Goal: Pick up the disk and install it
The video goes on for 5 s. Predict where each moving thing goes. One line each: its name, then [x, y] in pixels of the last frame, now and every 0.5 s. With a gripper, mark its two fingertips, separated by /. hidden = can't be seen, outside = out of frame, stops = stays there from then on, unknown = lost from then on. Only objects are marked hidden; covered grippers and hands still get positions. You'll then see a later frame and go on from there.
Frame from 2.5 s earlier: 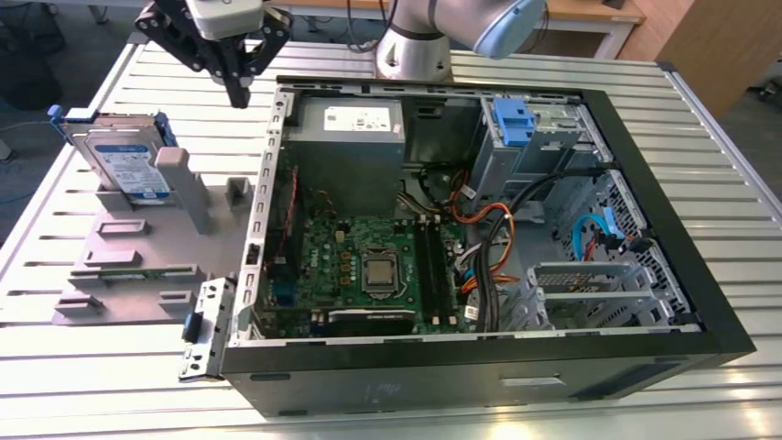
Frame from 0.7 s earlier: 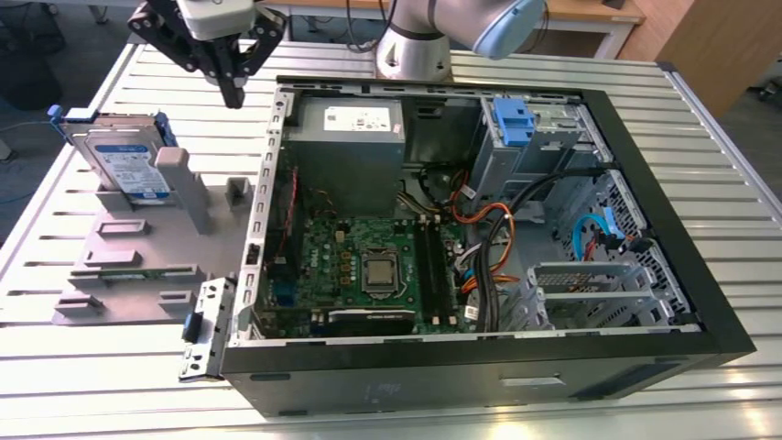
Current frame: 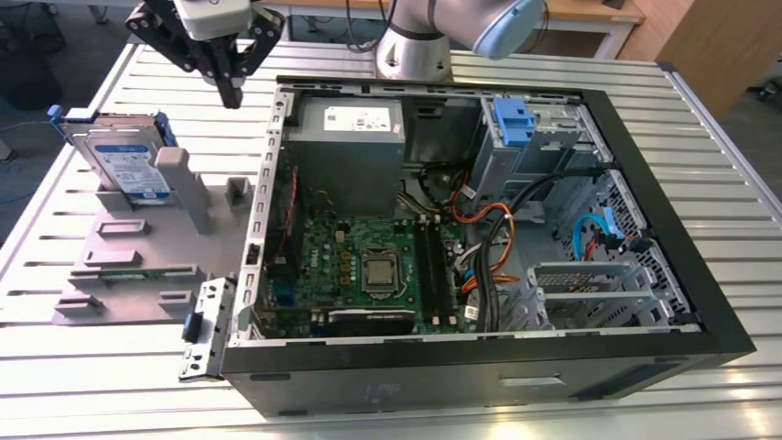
gripper: [246, 120]/[246, 120] [245, 120]/[244, 120] [243, 120]/[243, 120] [242, 120]/[241, 120] [240, 120]/[240, 120] [239, 121]/[238, 121] [237, 121]/[236, 121] [235, 121]/[234, 121] stops

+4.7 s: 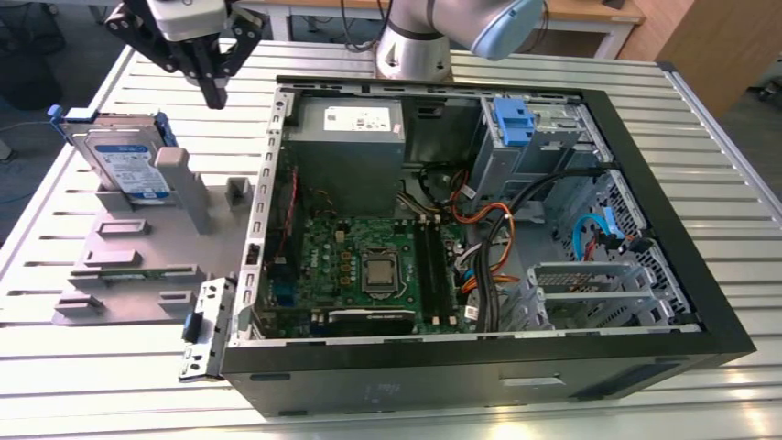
gripper: [231, 121]/[231, 121] [229, 121]/[229, 121] [228, 121]/[227, 121] [226, 122]/[225, 122] [224, 122]/[224, 122] [223, 122]/[222, 122] [221, 122]/[220, 122] [219, 122]/[219, 122] stops

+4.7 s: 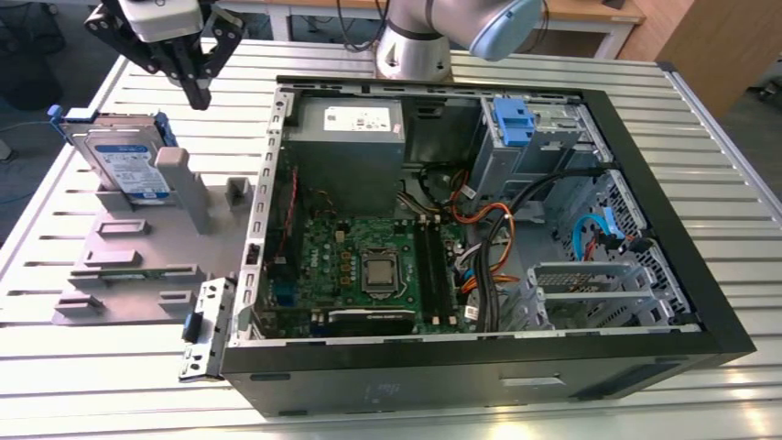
gripper: [215, 123]/[215, 123] [214, 123]/[213, 123] [212, 123]/[212, 123] [211, 123]/[210, 123] [209, 123]/[208, 123] [206, 123]/[206, 123] [204, 123]/[204, 123] [202, 124]/[201, 124] [199, 124]/[198, 124] stops

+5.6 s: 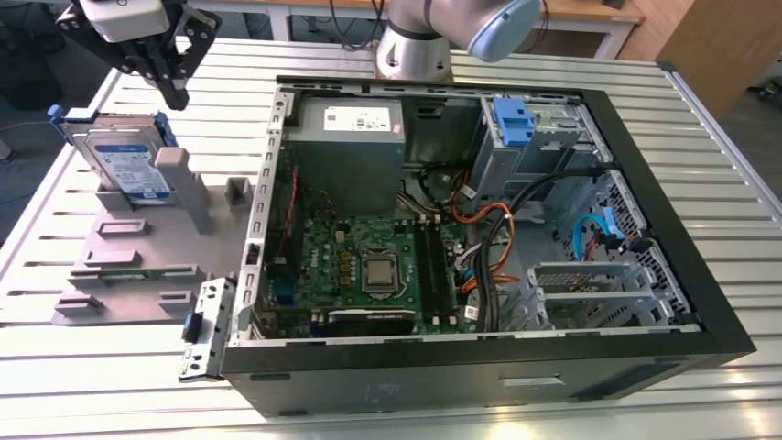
gripper: [194, 124]/[193, 124] [192, 124]/[191, 124] [189, 124]/[189, 124] [187, 124]/[186, 124] [184, 124]/[184, 124] [182, 124]/[182, 124] [180, 124]/[180, 124] stops

